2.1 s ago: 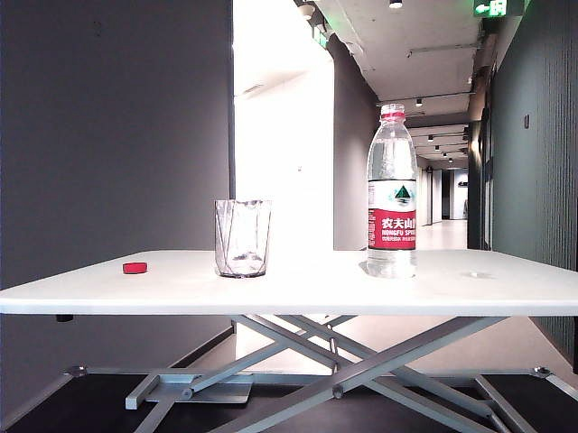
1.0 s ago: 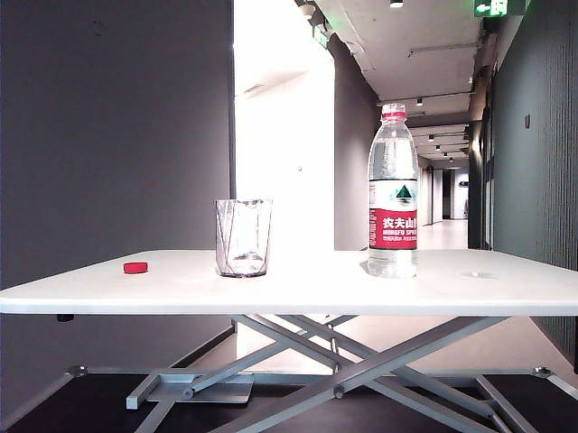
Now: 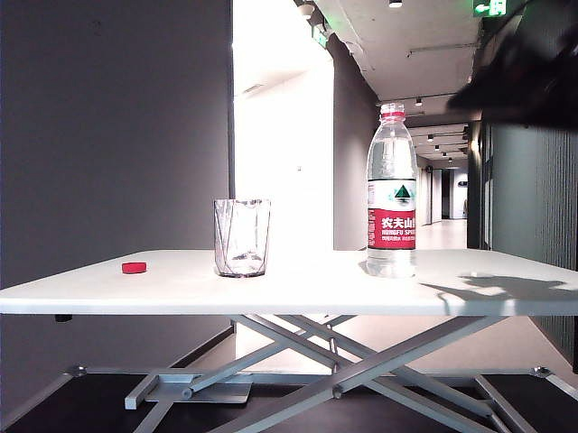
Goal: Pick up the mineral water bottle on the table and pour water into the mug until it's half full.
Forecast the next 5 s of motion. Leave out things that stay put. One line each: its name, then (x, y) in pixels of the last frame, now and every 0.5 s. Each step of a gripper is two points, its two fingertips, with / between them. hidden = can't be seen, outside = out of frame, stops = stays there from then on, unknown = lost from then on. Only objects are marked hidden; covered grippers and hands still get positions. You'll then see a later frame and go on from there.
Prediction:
robot's left gripper: outside outside outside outside (4, 115)/(6, 114) outside/(10, 139) outside/(6, 150) outside stops
robot's right gripper: (449, 110)/(489, 121) (432, 150)/(473, 154) (428, 145)/(468, 148) (425, 177)/(464, 171) (404, 195)/(438, 189) (390, 209)/(422, 203) (373, 208)/(403, 201) (367, 209)/(397, 201) (366, 202)/(394, 197) (370, 204)/(390, 202) (371, 203)/(388, 202)

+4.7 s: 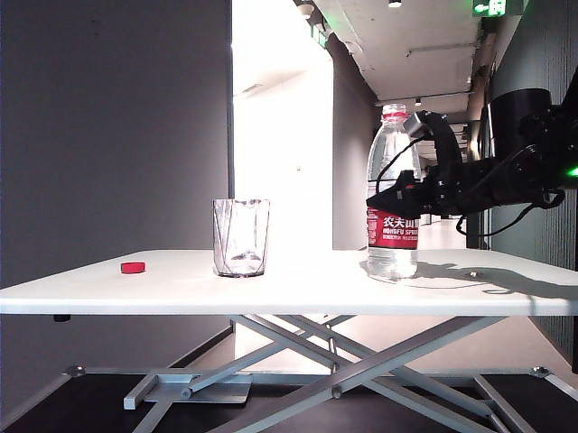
clear water bottle with red label: (394, 193) (392, 193) (362, 192) (334, 193) (322, 198) (327, 200) (332, 202) (332, 201) (334, 197) (337, 188) (339, 184)
robot's right gripper: (372, 204)/(388, 202) (371, 201)/(389, 200) (343, 198)/(361, 197) (311, 204)/(332, 196) (305, 211)/(325, 197) (323, 222)/(338, 201) (328, 227)/(335, 201) (324, 221)/(330, 197) (337, 216)/(337, 192) (342, 201)/(339, 176) (344, 199)/(340, 175)

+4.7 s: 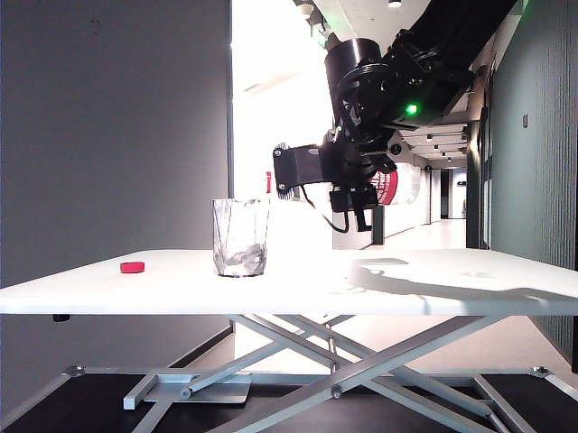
robot's right gripper: (344, 200)/(340, 175) (344, 199)/(340, 174) (344, 199)/(340, 174) (340, 198)/(344, 174) (318, 206)/(336, 189) (315, 201)/(337, 195) (322, 197)/(340, 197) (321, 183)/(332, 183) (320, 193)/(332, 191) (316, 202)/(331, 199) (310, 203)/(334, 198)

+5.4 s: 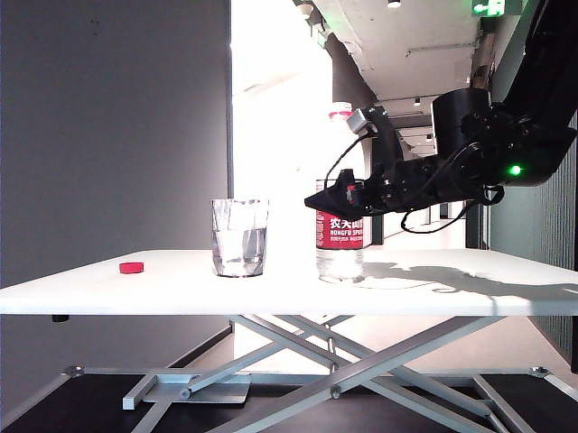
robot's left gripper: (2, 156)/(4, 156) (2, 164)/(3, 164) (1, 171)/(3, 170) (1, 171)/(3, 170) (3, 163)/(4, 163) (2, 163)/(4, 163) (3, 156)/(4, 155) (2, 152)/(3, 152) outside outside outside
robot's right gripper: (306, 203)/(333, 197) (327, 201)/(349, 199) (352, 204)/(369, 205) (382, 202)/(391, 204) (423, 191)/(423, 191) (532, 133)/(532, 133) outside outside outside outside outside

